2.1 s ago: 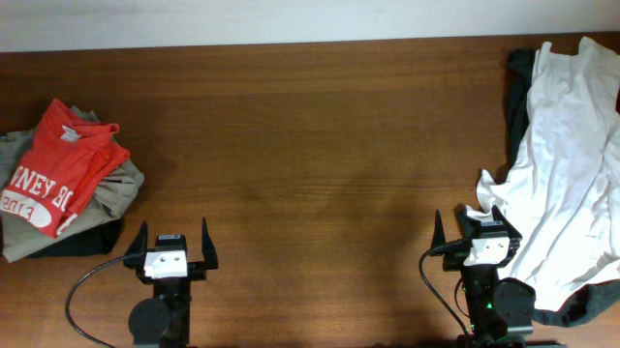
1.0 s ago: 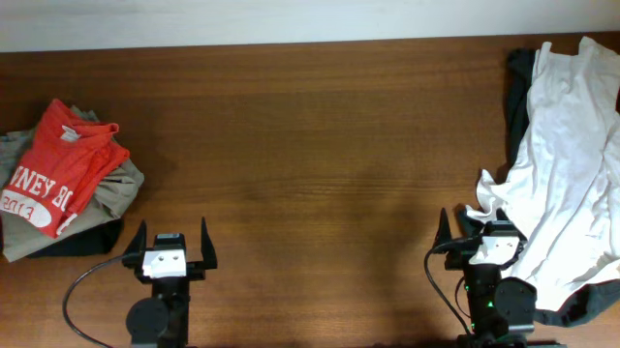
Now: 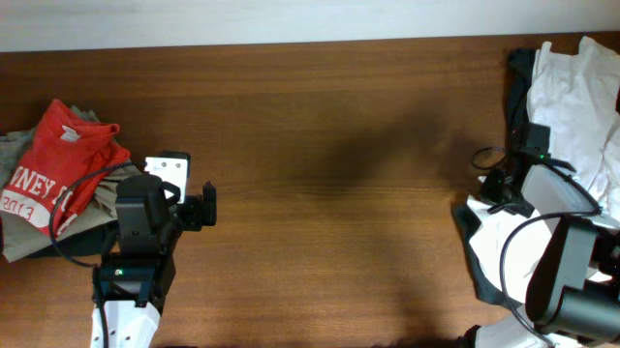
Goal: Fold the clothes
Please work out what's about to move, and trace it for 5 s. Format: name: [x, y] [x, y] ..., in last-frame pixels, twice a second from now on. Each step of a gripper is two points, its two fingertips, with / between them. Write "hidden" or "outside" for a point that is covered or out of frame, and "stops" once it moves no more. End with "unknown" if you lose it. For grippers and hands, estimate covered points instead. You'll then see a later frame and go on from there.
white printed T-shirt: [564, 186] [546, 171] [494, 151] [427, 154] [398, 146] [314, 128] [309, 125] [298, 124] [272, 128] [255, 132] [259, 136]
dark Nike T-shirt: [560, 193] [555, 193] [540, 193] [518, 193] [509, 191] [484, 184] [484, 184] [484, 184] [482, 184] [481, 184] [508, 191]
robot's left gripper: [154, 182]/[207, 185] [154, 182]/[207, 185] [154, 182]/[207, 185] [253, 182]/[292, 186] [299, 165]/[299, 165] [216, 169]/[256, 156] [334, 196]/[368, 186] [335, 188]/[356, 180] [315, 188]/[315, 188] [176, 187]/[176, 187] [182, 191]/[182, 191]
robot's right gripper: [499, 200]/[504, 203] [500, 192]/[501, 192] [314, 106]/[328, 101] [456, 144]/[504, 157] [456, 152]/[504, 165] [464, 154]/[512, 168] [464, 155]/[512, 169] [464, 155]/[512, 169] [464, 157]/[512, 170] [378, 172]/[379, 172] [576, 192]/[581, 197]

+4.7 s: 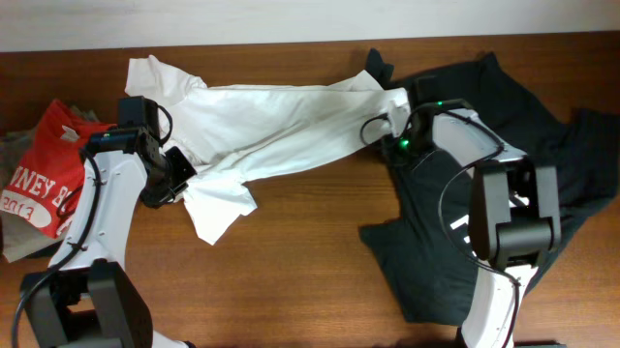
white printed T-shirt: [252, 132] [262, 138] [265, 139] [263, 139] [285, 125] [316, 112] [322, 107] [328, 102] [333, 151] [330, 132] [330, 134]
dark Nike T-shirt: [480, 184] [522, 195] [545, 208] [552, 222] [554, 228] stops
robot's left gripper: [181, 188]/[181, 188] [182, 192]/[182, 192] [182, 192]/[182, 192] [182, 191]/[182, 191] [182, 190]/[182, 190] [115, 74]/[115, 74] outside [226, 179]/[226, 179] [209, 224]/[209, 224] [206, 144]/[233, 133] [193, 198]/[222, 187]
robot's right gripper: [383, 165]/[383, 165] [500, 156]/[515, 170] [508, 148]/[532, 158] [406, 162]/[434, 170] [420, 158]/[420, 158] [569, 57]/[569, 57] outside [471, 155]/[472, 155] [487, 206]/[487, 206] [449, 117]/[480, 125] [464, 182]/[471, 184]

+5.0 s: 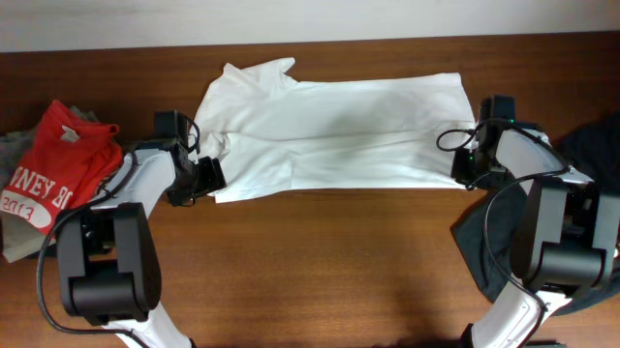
white printed T-shirt: [330, 134] [325, 157] [325, 157] [325, 157] [327, 156] [327, 156] [327, 156] [330, 157] [332, 162] [333, 177] [331, 185]
robot's left gripper: [193, 198]/[222, 187] [176, 208]/[210, 195] [209, 196]/[235, 192] [221, 186]/[221, 186] [198, 158]/[225, 155] [220, 75]/[248, 76] [236, 89]/[236, 89] [239, 113]/[239, 113] [225, 112]/[225, 112] [225, 177]/[225, 177] [209, 179]/[227, 177]
robot's right gripper: [464, 182]/[471, 184] [469, 204]/[480, 206] [469, 204]/[481, 206] [469, 204]/[481, 206] [468, 206]/[481, 209] [466, 140]/[497, 146] [473, 107]/[494, 110] [441, 87]/[462, 90] [484, 98]/[485, 98] [497, 156]/[497, 156] [474, 166]/[495, 170]

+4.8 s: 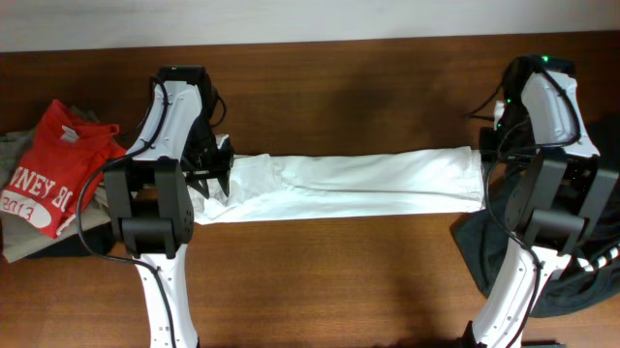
white printed T-shirt: [334, 186] [327, 185] [320, 185] [291, 187] [291, 186] [269, 177] [304, 181] [307, 174] [277, 161] [247, 148] [242, 147]
robot's left gripper: [212, 197]/[229, 195] [209, 167]/[229, 166] [210, 166]/[228, 165] [208, 167]/[230, 166] [193, 186]/[219, 185] [172, 150]/[172, 150] [323, 161]/[324, 162] [261, 121]/[301, 133] [292, 167]/[292, 167] [180, 130]/[218, 128] [182, 182]/[230, 174]
robot's right gripper: [485, 174]/[504, 177] [458, 178]/[483, 182] [449, 155]/[449, 155] [324, 177]/[345, 169] [402, 167]/[426, 166] [439, 161]/[465, 162] [439, 162]/[464, 164] [438, 162]/[465, 163] [437, 162]/[464, 163] [437, 162]/[464, 163] [418, 162]/[445, 162]

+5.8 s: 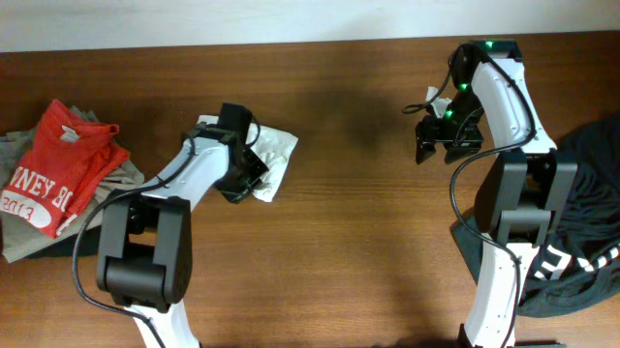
white printed T-shirt: [244, 155] [249, 167] [265, 179] [269, 184] [237, 174] [143, 156] [76, 152] [71, 155] stops
robot's left gripper: [255, 190]/[255, 189] [197, 199]/[200, 197] [238, 219]/[256, 220] [219, 178]/[251, 171] [239, 183]/[239, 183] [97, 124]/[98, 124] [11, 143]/[47, 127] [113, 106]/[156, 98] [161, 204]/[211, 201] [132, 228]/[191, 220] [132, 229]/[191, 221]
robot's right gripper: [418, 162]/[445, 162] [418, 162]/[445, 162] [418, 161]/[445, 161] [418, 161]/[445, 161] [418, 161]/[445, 161] [418, 162]/[445, 162] [418, 162]/[445, 163] [398, 149]/[435, 153] [426, 185]/[468, 193] [442, 197]/[493, 189] [431, 198]/[477, 194]

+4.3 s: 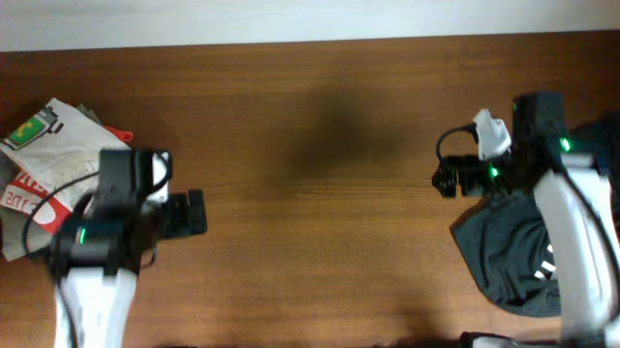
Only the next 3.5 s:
robot's left gripper: [143, 214]/[198, 207] [132, 229]/[191, 221] [133, 230]/[191, 222] [133, 230]/[192, 222] [133, 230]/[192, 222] [149, 221]/[203, 215] [158, 223]/[209, 219] [158, 223]/[209, 219]
robot's right gripper: [434, 182]/[479, 182] [439, 196]/[489, 189] [443, 191]/[496, 182] [429, 214]/[481, 205] stops

